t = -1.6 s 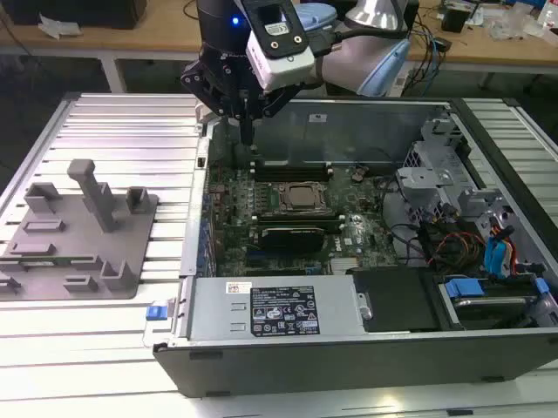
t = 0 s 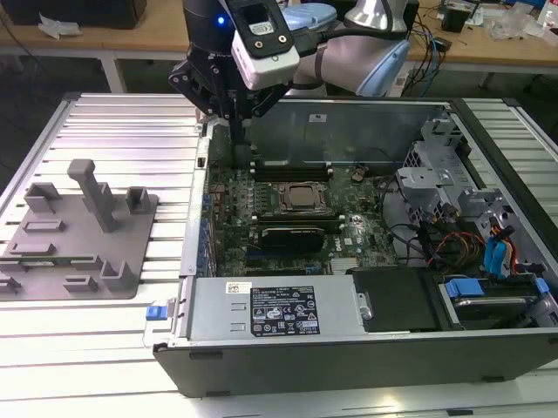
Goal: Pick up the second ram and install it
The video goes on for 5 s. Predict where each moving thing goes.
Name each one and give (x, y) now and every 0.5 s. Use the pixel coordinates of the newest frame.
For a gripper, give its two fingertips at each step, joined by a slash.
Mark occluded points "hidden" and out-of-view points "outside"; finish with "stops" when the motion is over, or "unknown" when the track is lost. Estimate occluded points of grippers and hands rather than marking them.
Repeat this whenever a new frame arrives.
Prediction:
gripper: (230, 156)/(230, 156) (228, 156)/(228, 156) (223, 156)/(223, 156) (214, 156)/(214, 156) (208, 156)/(208, 156) (204, 156)/(204, 156) (198, 156)/(198, 156) (190, 156)/(190, 156) (183, 156)/(183, 156) (176, 156)/(176, 156) (165, 156)/(165, 156)

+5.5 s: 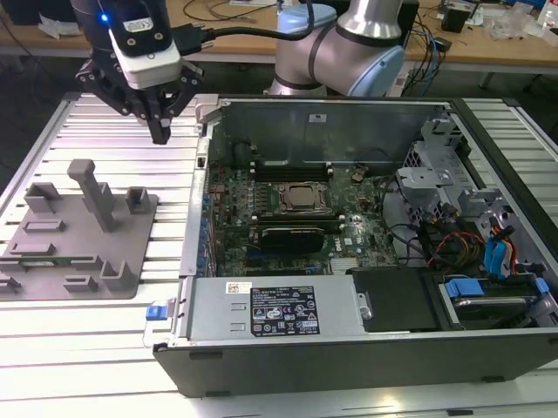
gripper: (154, 156)/(154, 156) (145, 156)/(145, 156) (136, 156)/(136, 156) (125, 156)/(125, 156) (109, 157)/(109, 157) (101, 157)/(101, 157) (89, 157)/(89, 157) (81, 157)/(81, 157) (75, 158)/(75, 158) (61, 160)/(61, 160) (51, 163)/(51, 163)

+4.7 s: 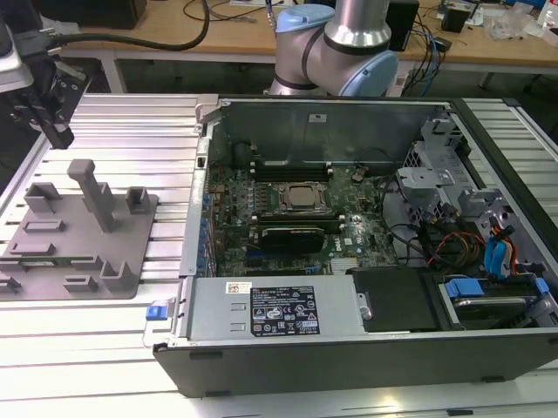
gripper: (57, 161)/(57, 161) (46, 165)/(46, 165) (34, 169)/(34, 169) (20, 174)/(20, 174) (3, 180)/(3, 180) outside outside outside stops

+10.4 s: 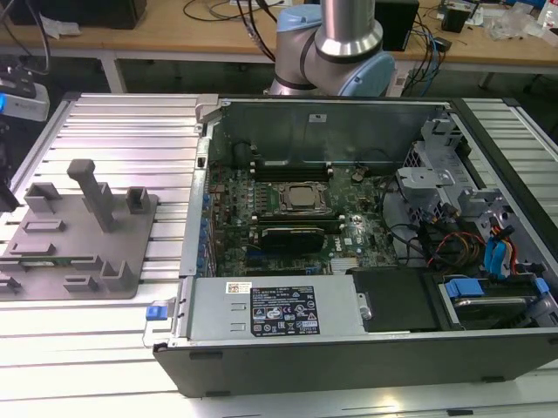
gripper: outside (2, 234)/(2, 234) (5, 241)/(5, 241) (8, 246)/(8, 246) (10, 250)/(10, 250) (9, 252)/(9, 252) (14, 262)/(14, 262) (17, 267)/(17, 267) (19, 270)/(19, 270) (19, 271)/(19, 271) (23, 267)/(18, 279)

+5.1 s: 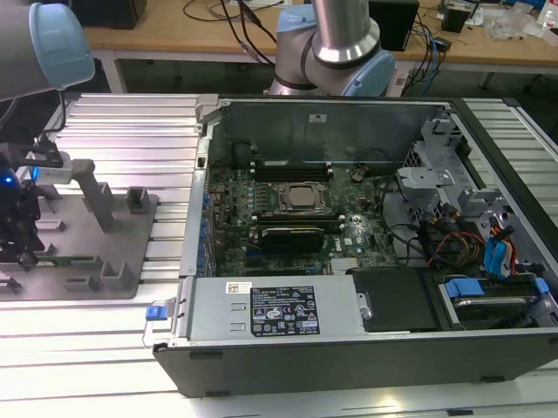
green RAM stick: (45, 261) (45, 261) (45, 261) (45, 261) (46, 261) (46, 260) (46, 260) (46, 260) (45, 259) (42, 253) (39, 248)
gripper: (24, 269)/(19, 280) (26, 272)/(22, 283) (26, 272)/(23, 282) (25, 274)/(23, 280) (24, 277)/(24, 277) (24, 277)/(24, 277) (24, 277)/(24, 277) (24, 276)/(24, 276) (23, 275)/(23, 275) (21, 272)/(21, 272) (13, 264)/(13, 264)

